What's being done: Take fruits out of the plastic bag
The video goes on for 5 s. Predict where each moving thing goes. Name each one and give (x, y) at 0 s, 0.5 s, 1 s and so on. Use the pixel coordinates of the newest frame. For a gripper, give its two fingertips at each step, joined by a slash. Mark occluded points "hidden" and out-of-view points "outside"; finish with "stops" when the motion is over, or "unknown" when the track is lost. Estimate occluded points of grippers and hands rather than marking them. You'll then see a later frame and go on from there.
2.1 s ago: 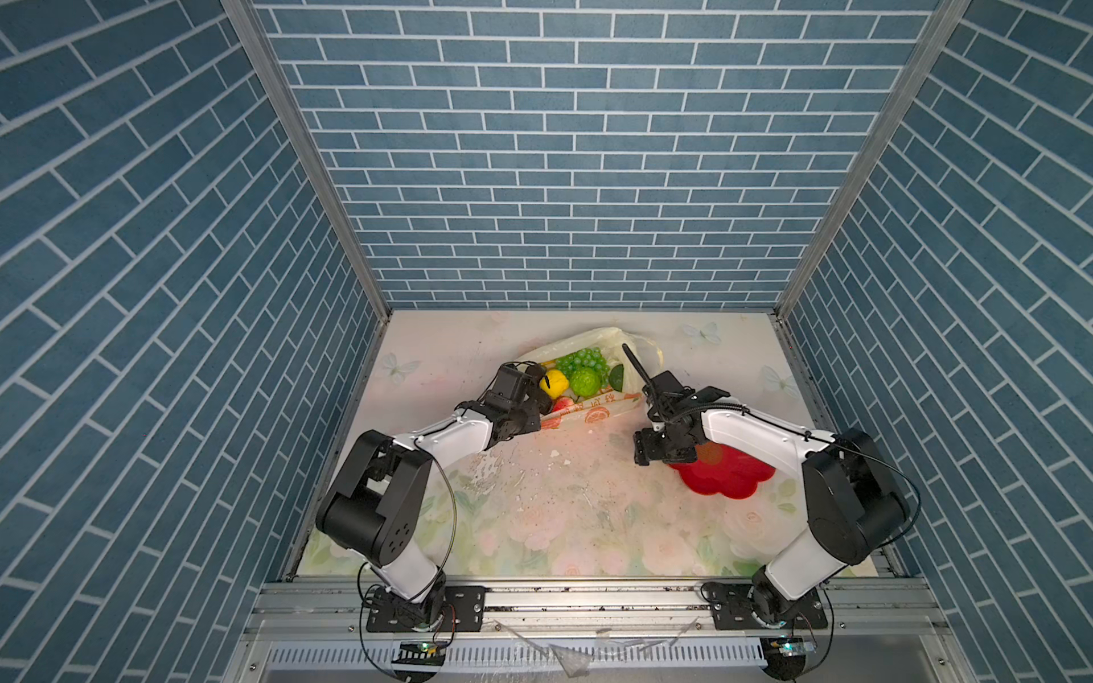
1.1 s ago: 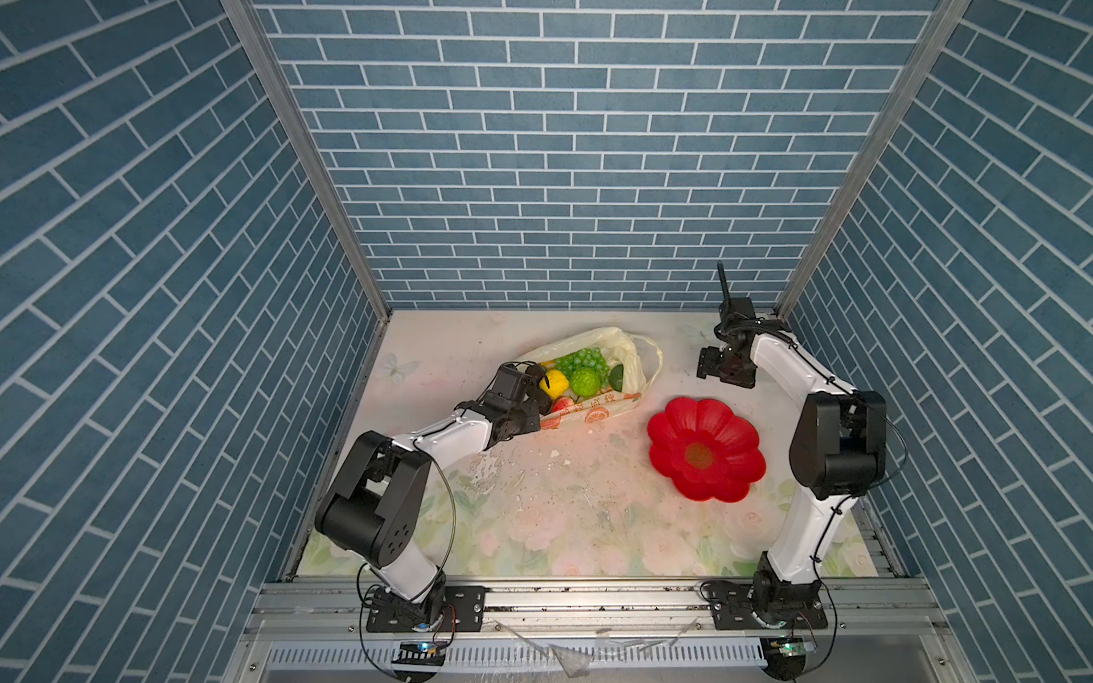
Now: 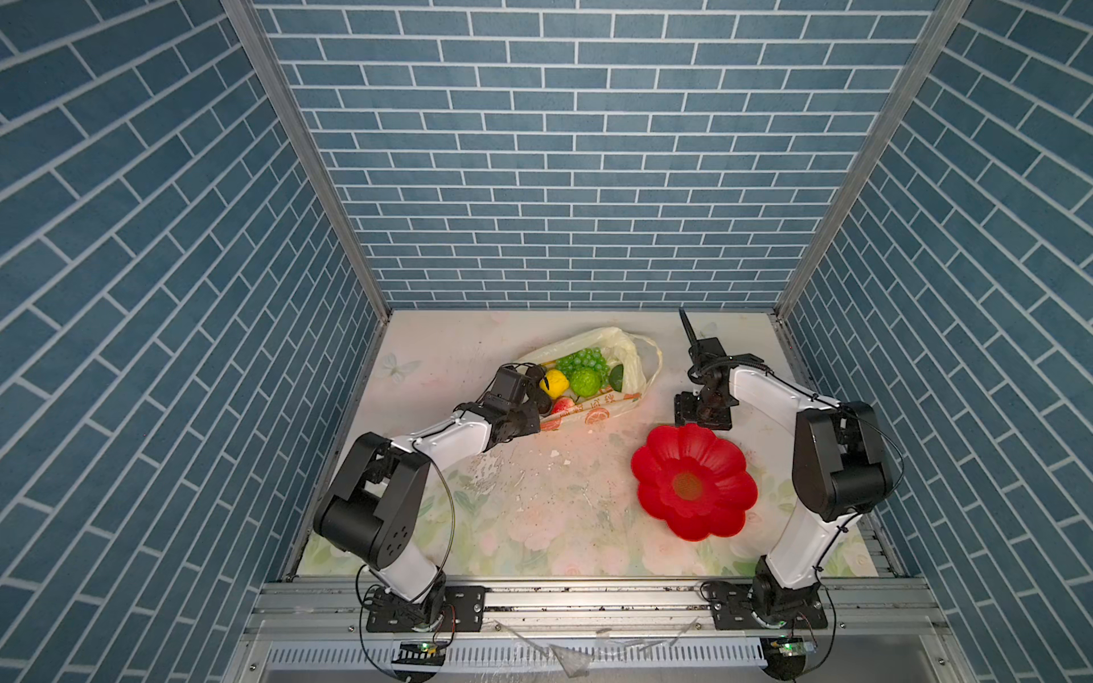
bumpy light green fruit: (586, 382) (586, 382) (586, 382) (586, 382) (586, 382) (587, 382) (597, 383) (613, 384) (638, 412) (662, 439) (687, 466)
robot's right gripper: (677, 424)/(707, 427) (660, 416)/(690, 418) (604, 362)/(632, 361) (578, 373)/(604, 371) (572, 381)/(601, 379) (572, 381)/(597, 379) (577, 383)/(602, 382) (599, 383)/(626, 380) (647, 429)/(676, 429) (673, 466)/(702, 472) (673, 459)/(701, 466)

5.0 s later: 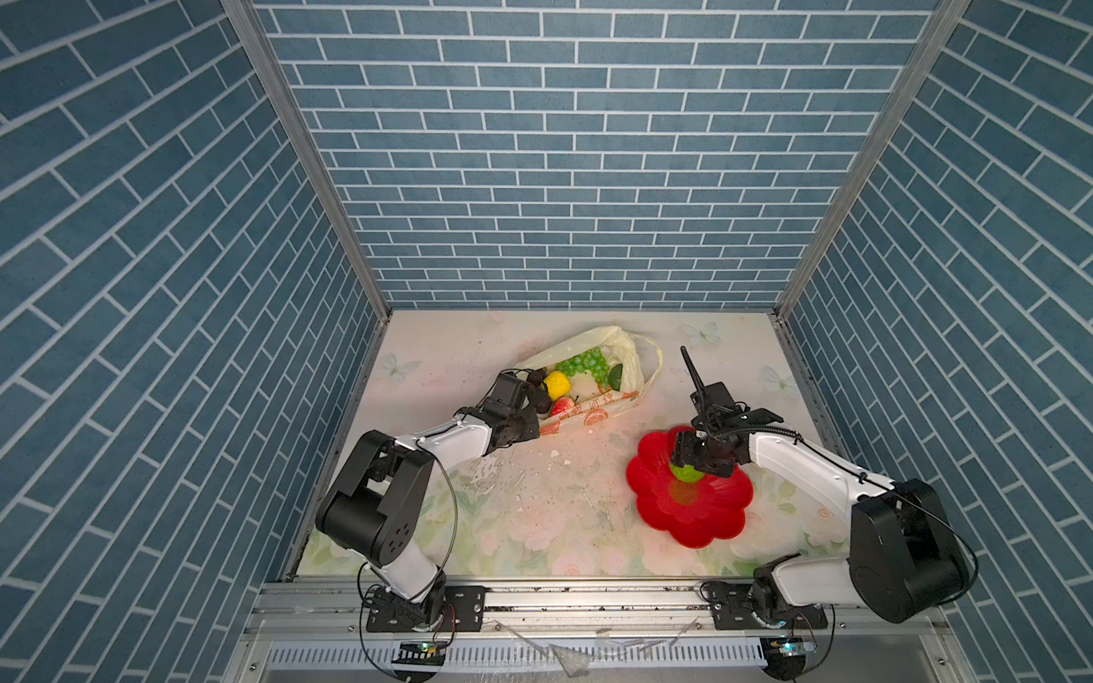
yellow lemon: (557, 386) (557, 386) (557, 386) (557, 386) (557, 386) (557, 386) (557, 387) (564, 389) (594, 385) (635, 423) hidden
robot's right gripper: (673, 459)/(701, 466) (671, 461)/(703, 470) (677, 461)/(712, 469) (631, 386)/(659, 390) (571, 369)/(595, 378) (549, 369)/(573, 381) (544, 379)/(567, 390) (550, 379)/(569, 388) (582, 365)/(603, 373) (626, 424)/(652, 424) (651, 476)/(678, 468)

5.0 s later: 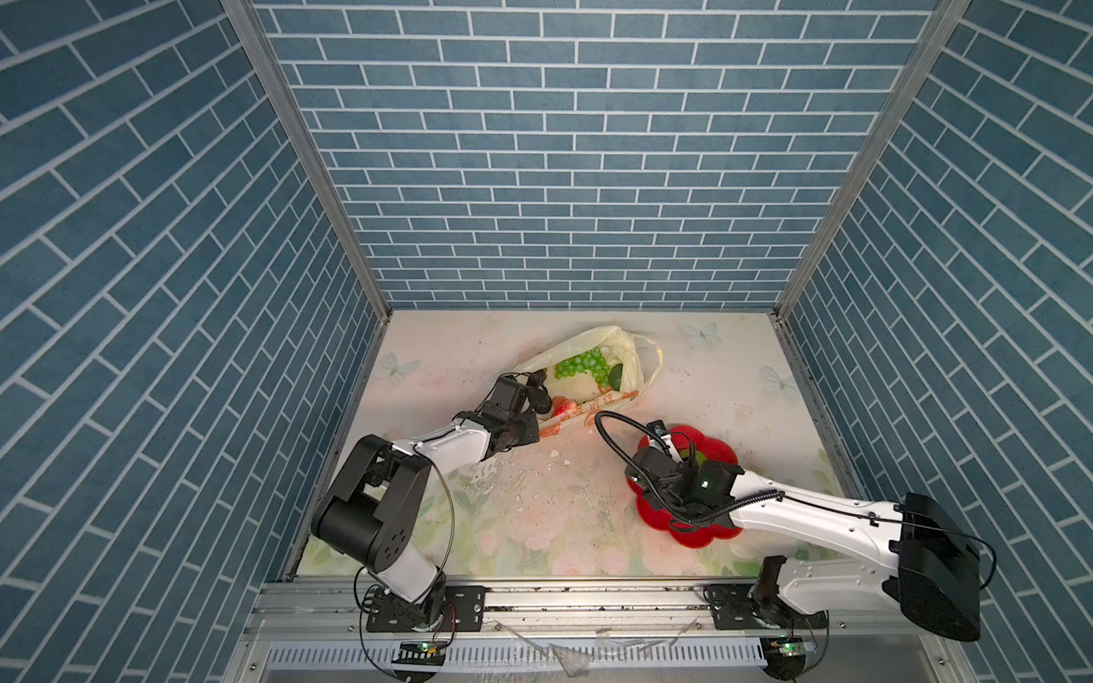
robot's right gripper: (651, 476)/(678, 468) (656, 473)/(683, 465) (654, 471)/(680, 462) (649, 469)/(680, 459) (648, 468)/(680, 457) (636, 429)/(670, 420) (598, 390)/(626, 385) (593, 376)/(617, 375) (601, 377)/(626, 375) stops

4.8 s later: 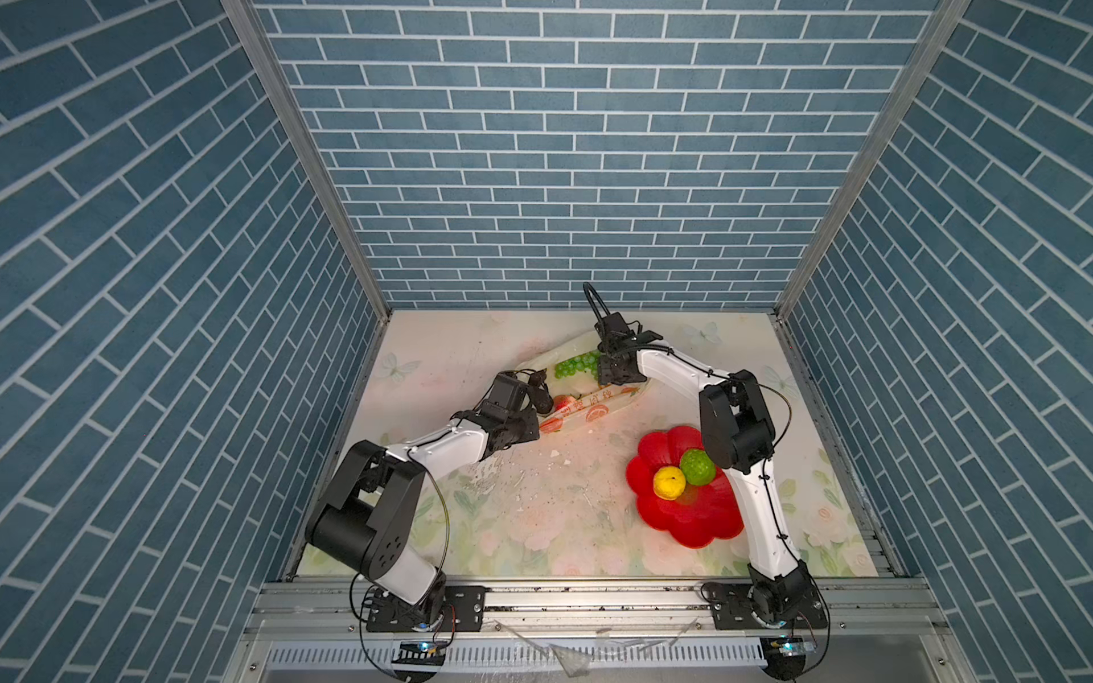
dark green lime: hidden hidden hidden hidden hidden (680, 453) (695, 481) (698, 486) hidden (704, 499) (706, 499)
robot's right gripper: (605, 375)/(631, 373) (607, 371)/(627, 370) (605, 365)/(625, 364) (602, 374)/(623, 373) (640, 416)/(663, 416) (670, 466)/(693, 467) (686, 491)/(709, 492) (686, 492)/(710, 494) (682, 489)/(711, 493) (686, 486)/(716, 491) (648, 416)/(679, 415)

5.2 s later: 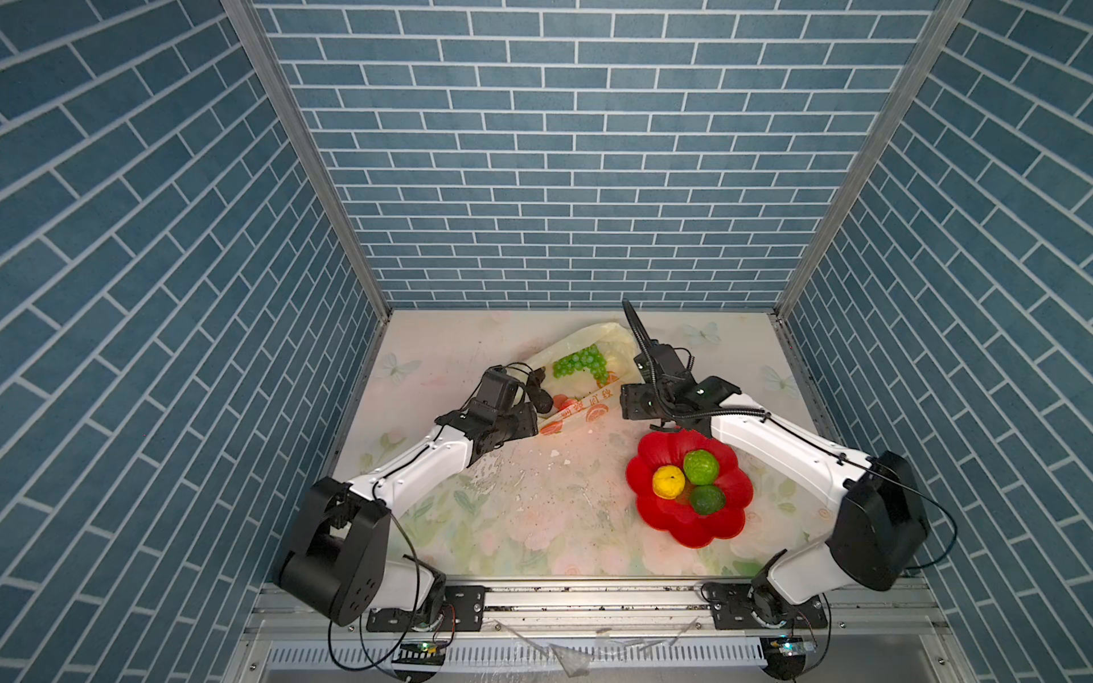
black avocado: (540, 400) (540, 400) (539, 400) (538, 400) (540, 400) (548, 400) (584, 404) (630, 424) (666, 457) (693, 492) (690, 497)
robot's left gripper: (510, 423)/(536, 418) (504, 405)/(533, 397) (510, 400)/(518, 397) (512, 412)/(515, 411) stops
robot's right gripper: (622, 399)/(651, 397) (569, 376)/(593, 375) (539, 393)/(561, 392) (530, 399)/(551, 398) (530, 401)/(549, 399) (534, 402)/(553, 400) (567, 403)/(587, 400) (620, 425)/(643, 424) (665, 460)/(689, 463) (683, 490)/(707, 498) (679, 492)/(703, 501)

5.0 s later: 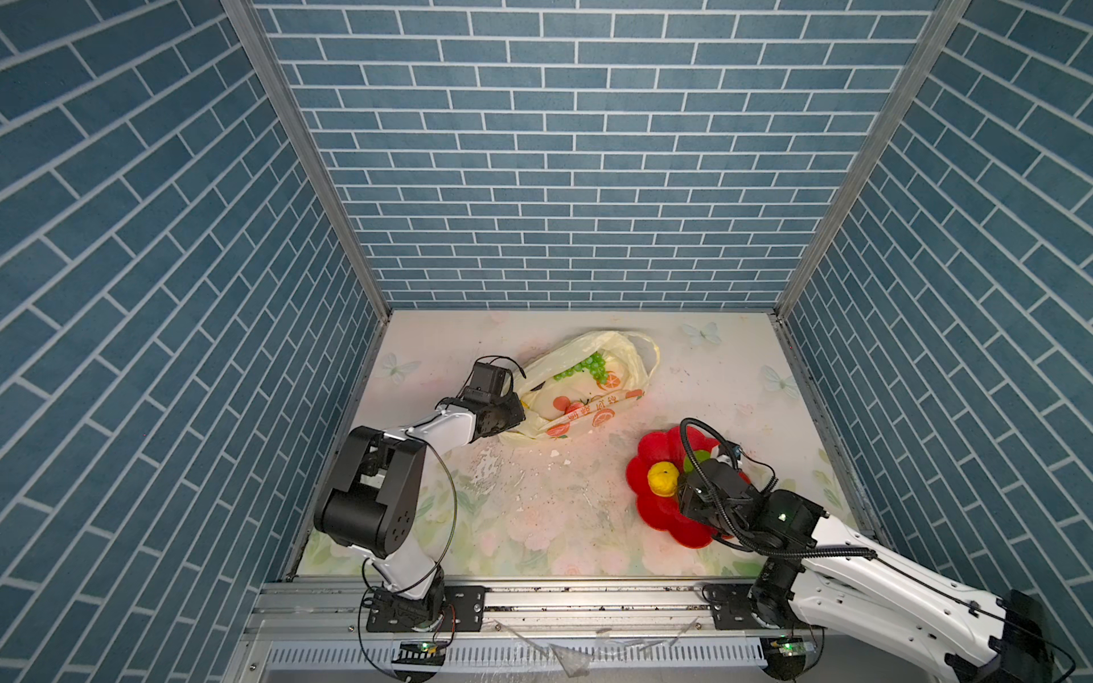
robot's right gripper: (679, 492)/(703, 501) (674, 490)/(701, 501) (677, 490)/(702, 500) (633, 431)/(658, 436) (557, 386)/(578, 390) (538, 387)/(557, 394) (528, 382)/(548, 389) (525, 386)/(543, 393) (531, 387)/(545, 393) (538, 389)/(550, 394) (549, 384)/(561, 388)

